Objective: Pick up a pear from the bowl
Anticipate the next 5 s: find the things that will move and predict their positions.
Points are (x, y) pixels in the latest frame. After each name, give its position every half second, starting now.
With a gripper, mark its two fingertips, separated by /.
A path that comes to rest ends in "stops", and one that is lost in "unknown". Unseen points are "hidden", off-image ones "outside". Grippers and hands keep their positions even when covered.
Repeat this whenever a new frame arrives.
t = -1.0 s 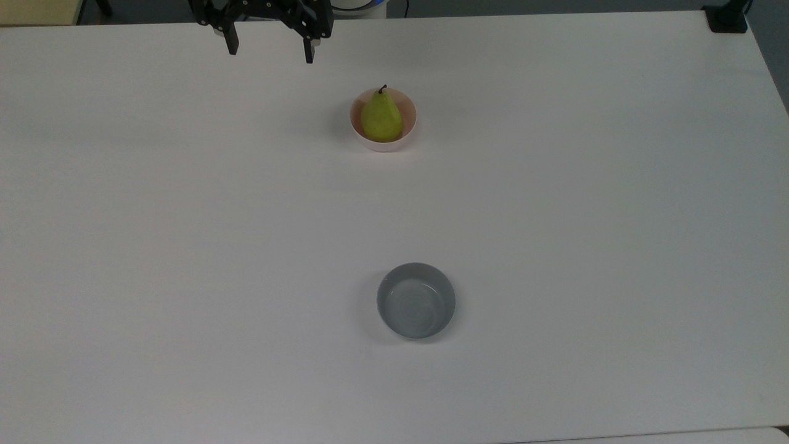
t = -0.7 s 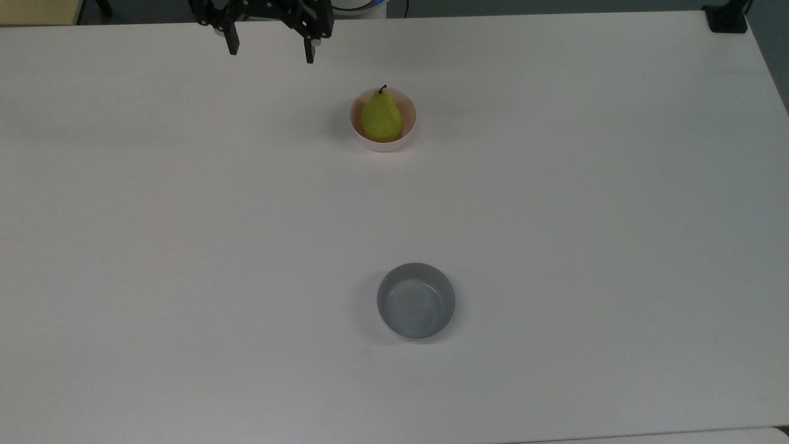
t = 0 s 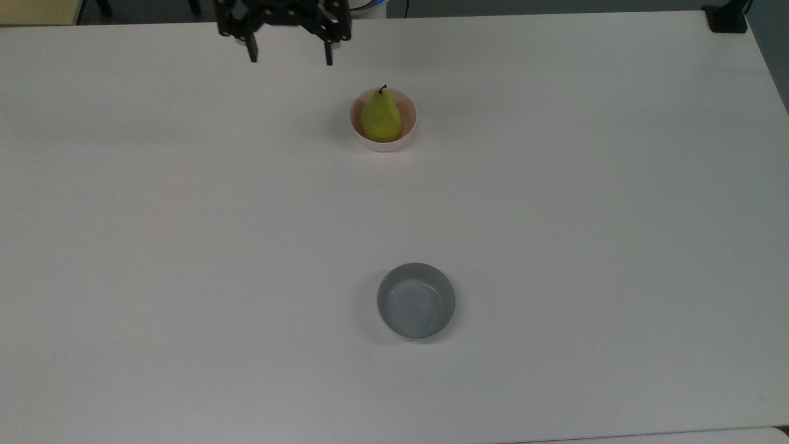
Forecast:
green pear: (381, 117) (381, 117) (381, 117) (381, 117) (381, 117) (381, 112) (383, 93) (366, 68) (298, 77) (250, 110) (244, 123)
gripper: (254, 56)/(321, 63) (330, 81)/(387, 76) (359, 105)/(408, 96) (358, 124)/(399, 116) (360, 129)/(393, 122) (361, 129)/(392, 122) (360, 110)/(393, 104) (357, 60)/(395, 54) (266, 71)/(304, 68) (230, 111)/(264, 110) (225, 120)/(258, 119)

